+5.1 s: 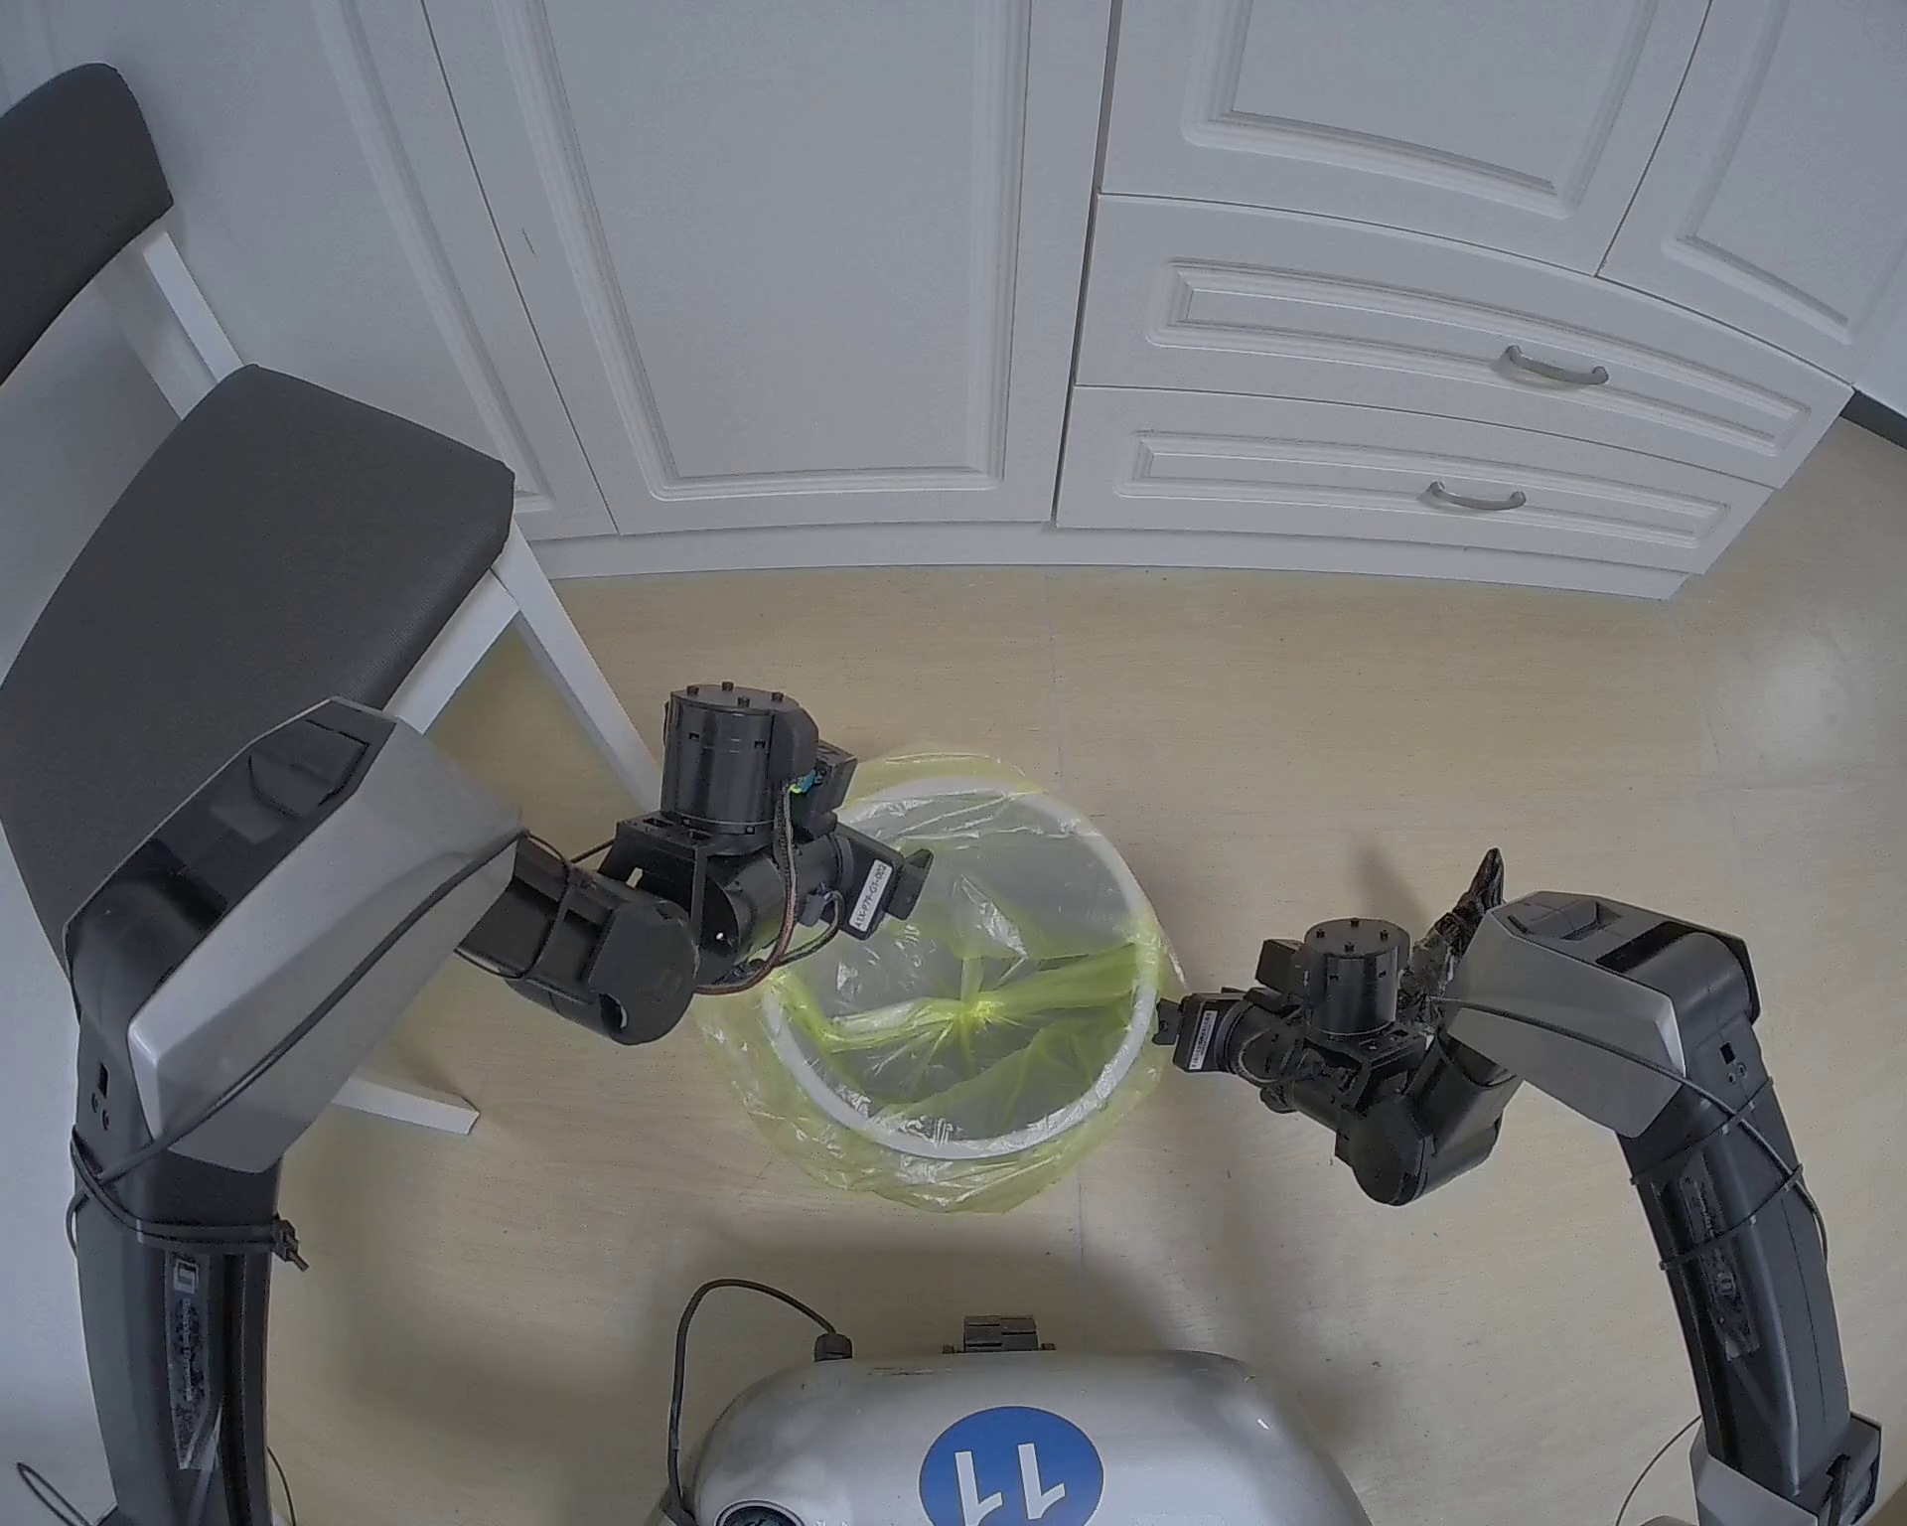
robot's left gripper: (792, 791)/(922, 857) (803, 790)/(933, 854) (791, 802)/(930, 874) (658, 803)/(830, 875) (465, 818)/(651, 880) (314, 823)/(483, 877) (227, 793)/(381, 836) (75, 724)/(217, 721) (74, 718)/(218, 714) (91, 711)/(234, 715) (102, 714)/(245, 718)
robot's right gripper: (1127, 1000)/(1224, 1000) (1146, 989)/(1243, 990) (1230, 996)/(1324, 965) (1346, 942)/(1437, 885) (1481, 841)/(1572, 764) (1606, 791)/(1703, 722) (1582, 888)/(1674, 862) (1571, 872)/(1676, 867) (1516, 900)/(1616, 898) (1460, 909)/(1546, 922) (1422, 923)/(1498, 949)

